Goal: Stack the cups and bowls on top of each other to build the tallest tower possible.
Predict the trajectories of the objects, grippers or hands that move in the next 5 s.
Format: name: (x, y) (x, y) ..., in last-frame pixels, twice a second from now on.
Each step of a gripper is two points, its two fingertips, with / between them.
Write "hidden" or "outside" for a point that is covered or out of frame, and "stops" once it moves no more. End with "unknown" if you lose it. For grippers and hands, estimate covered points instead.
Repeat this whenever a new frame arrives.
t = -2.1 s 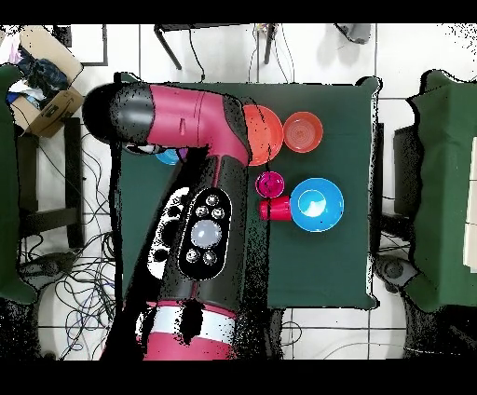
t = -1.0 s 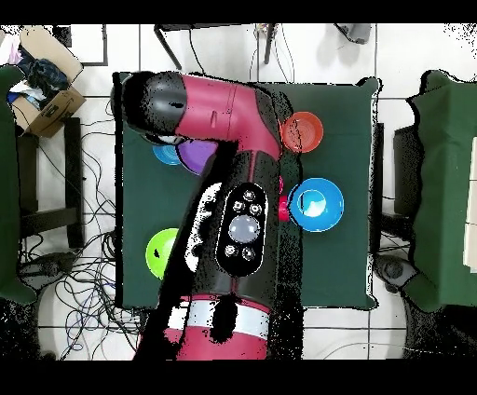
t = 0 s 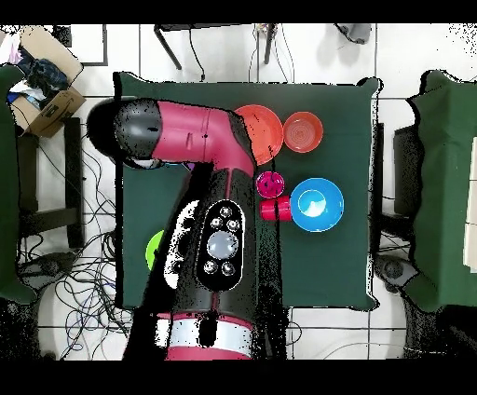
green bowl: (172, 254) hidden (172, 254) (172, 254) (172, 254) (172, 254) hidden hidden hidden (182, 250) (176, 249)
gripper: (166, 136)/(181, 145) (146, 153)/(162, 161) (134, 169)/(150, 175) (135, 178)/(151, 182) (145, 180)/(160, 184) (153, 186)/(168, 190) (167, 203)/(181, 208) (168, 222)/(181, 227) (158, 229)/(171, 233) (151, 232)/(164, 236) (149, 233)/(162, 237)

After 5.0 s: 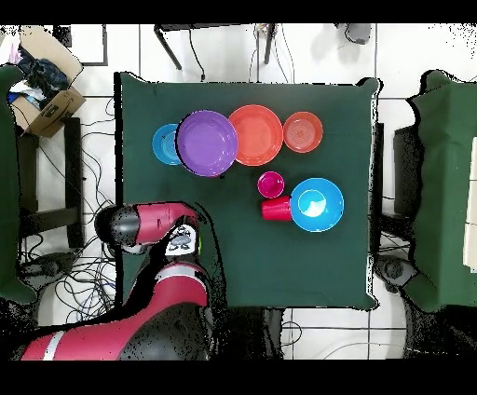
green bowl: (176, 249) hidden (175, 248) (191, 241) (193, 224) hidden hidden (194, 159) (192, 150) hidden hidden
purple bowl: (206, 143) (206, 143) (206, 143) (206, 143) (206, 143) (206, 142) (205, 132) (202, 95) (220, 58) (258, 64) (252, 75)
gripper: (149, 233)/(162, 237) (154, 236)/(165, 239) (159, 234)/(166, 236) (170, 229)/(170, 229) (169, 219)/(169, 219) (169, 205)/(169, 205) (173, 175)/(173, 175) (176, 154)/(176, 154) (174, 148)/(174, 148) (172, 140)/(172, 140) (175, 129)/(175, 129)

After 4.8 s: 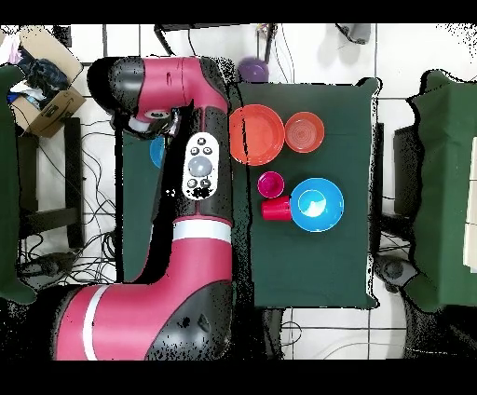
green bowl: hidden hidden (201, 113) (201, 112) (203, 112) (207, 117) (209, 121) (210, 127) (208, 133) (207, 138) (209, 146)
small blue bowl: (170, 151) (170, 151) (170, 151) (170, 151) (170, 151) (170, 151) (169, 152) (168, 153) (164, 157) (161, 159) (160, 160)
large blue bowl: hidden hidden hidden hidden (197, 116) (198, 118) (201, 124) (202, 130) (199, 135) (198, 140) (200, 147)
gripper: (172, 134)/(172, 134) (176, 127)/(176, 127) (178, 120)/(178, 120) (182, 105)/(182, 105) (184, 102)/(184, 102) (188, 102)/(188, 102) (188, 107)/(188, 107) (187, 118)/(187, 118) (182, 126)/(182, 126) (180, 130)/(180, 130) (182, 141)/(182, 141)

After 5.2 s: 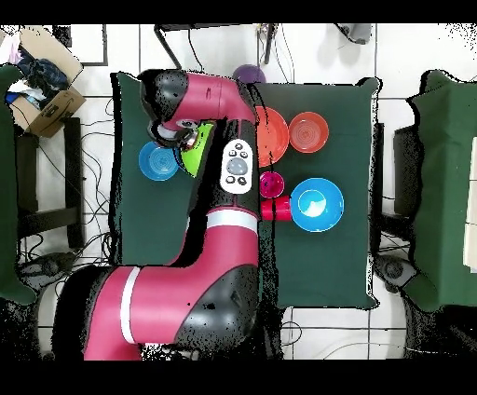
green bowl: (210, 151) (214, 153) (217, 157) (216, 165) (217, 165) (217, 166) (219, 166) (214, 162) (201, 151) (199, 142) (200, 142)
large blue bowl: (201, 151) (201, 152) (202, 155) (203, 160) (203, 160) (202, 161) (199, 162) (199, 162) (200, 155) (198, 148) (199, 147)
small pink bowl: hidden (217, 191) (218, 196) (219, 206) stops
gripper: (183, 146)/(183, 146) (187, 144)/(187, 144) (191, 148)/(191, 148) (195, 149)/(195, 149) (196, 150)/(196, 150) (193, 156)/(193, 156) (183, 161)/(196, 165) (178, 154)/(193, 158) (175, 137)/(191, 142) (177, 113)/(193, 119) (183, 101)/(199, 107)

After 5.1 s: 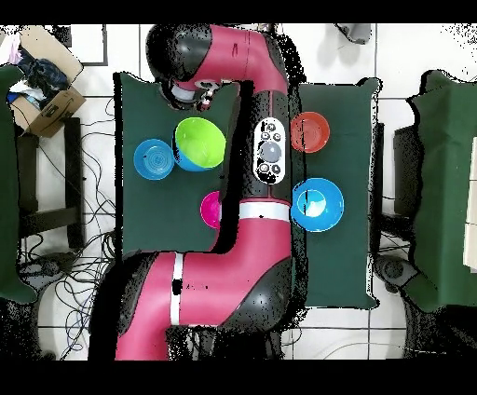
green bowl: (200, 142) (200, 143) (199, 142) (198, 140) (200, 142) (202, 144) (202, 144) (198, 143) (193, 144) (190, 147) (188, 148)
gripper: (184, 101)/(200, 107) (188, 113)/(203, 118) (184, 120)/(198, 125) (178, 120)/(192, 125) (173, 123)/(187, 129) (175, 124)/(190, 130) (179, 126)/(193, 132) (178, 134)/(191, 140) (177, 152)/(190, 157) (175, 154)/(188, 160) (171, 151)/(184, 157)

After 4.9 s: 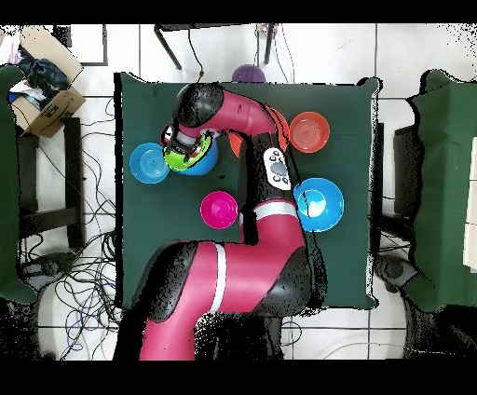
green bowl: (189, 148) (199, 158) (213, 169) (218, 169) stops
gripper: (170, 151)/(183, 157) (195, 156)/(208, 161) (224, 160)/(237, 164) (225, 159)/(239, 162) (223, 150)/(236, 154) (214, 134)/(228, 139) (212, 117)/(226, 122) (212, 114)/(227, 120) (203, 116)/(217, 121) (189, 123)/(204, 127) (190, 135)/(204, 138)

